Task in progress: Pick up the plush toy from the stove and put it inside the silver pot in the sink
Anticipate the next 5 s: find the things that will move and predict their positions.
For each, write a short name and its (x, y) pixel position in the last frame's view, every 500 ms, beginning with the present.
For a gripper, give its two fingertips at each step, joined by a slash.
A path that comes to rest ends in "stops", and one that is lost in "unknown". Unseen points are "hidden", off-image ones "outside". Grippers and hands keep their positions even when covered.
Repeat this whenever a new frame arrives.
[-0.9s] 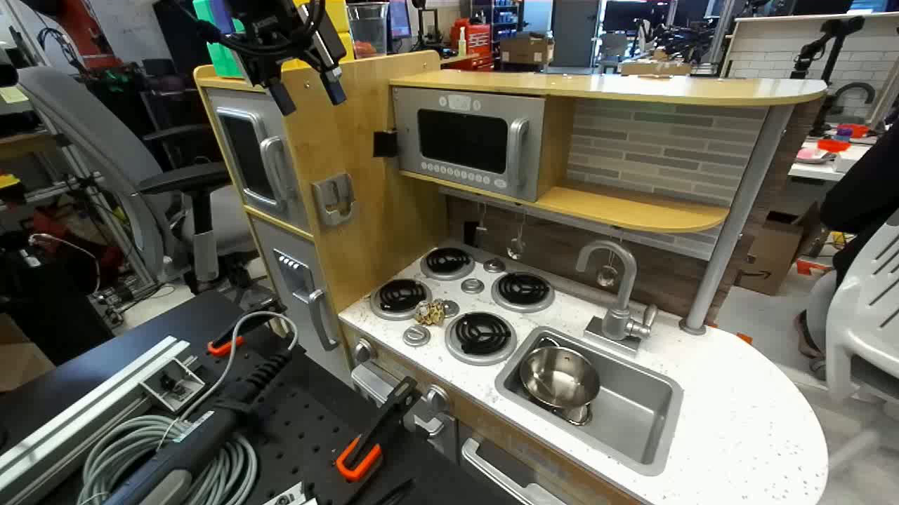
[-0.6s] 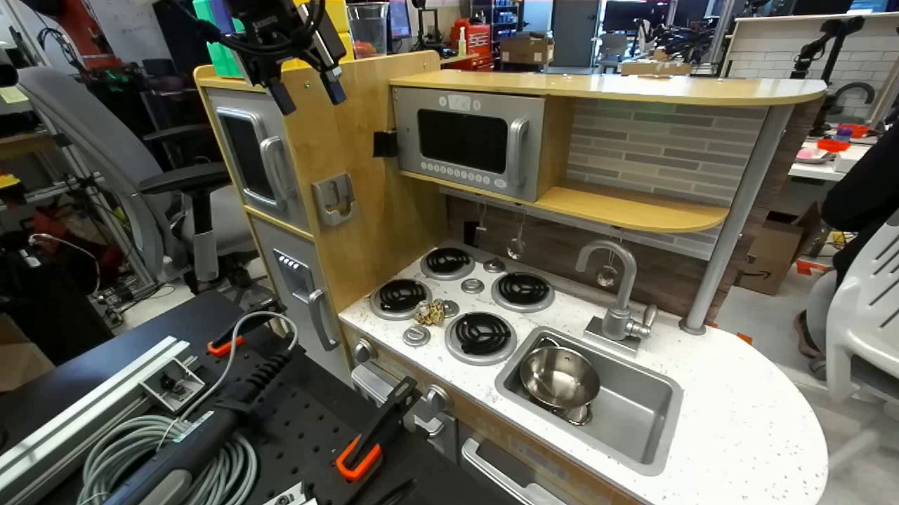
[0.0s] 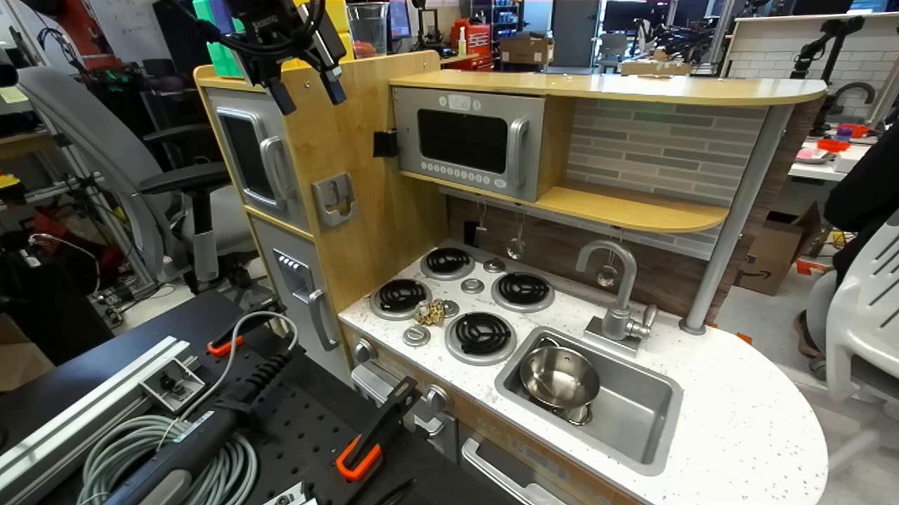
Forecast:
small spotted plush toy: (430, 311) (430, 311) (430, 311) (430, 311) (430, 311) (430, 311) (430, 311) (430, 311) (430, 311) (433, 309) (464, 312)
gripper: (340, 101)/(295, 111) (355, 110)/(315, 111) (420, 214)/(389, 196) (428, 241)/(400, 220) (424, 265)/(402, 241) (430, 301)/(415, 274) (440, 319)/(429, 291) (440, 324)/(429, 298) (442, 321)/(435, 305) (440, 309)/(439, 304) (468, 311)/(468, 309)

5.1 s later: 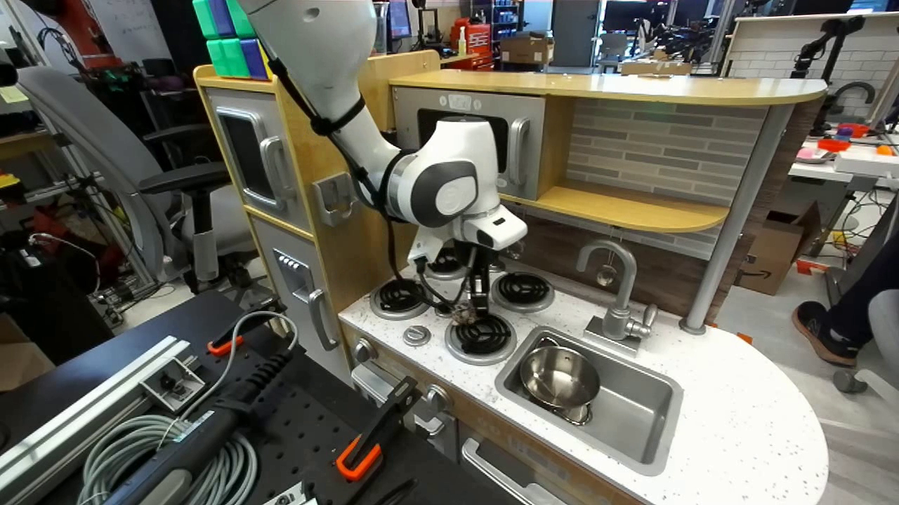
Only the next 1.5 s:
small spotted plush toy: (468, 313) (528, 337) (542, 359) (566, 379)
gripper: (483, 315)/(483, 313) (547, 340)/(547, 337) (561, 363)/(562, 360) (551, 349)/(554, 330)

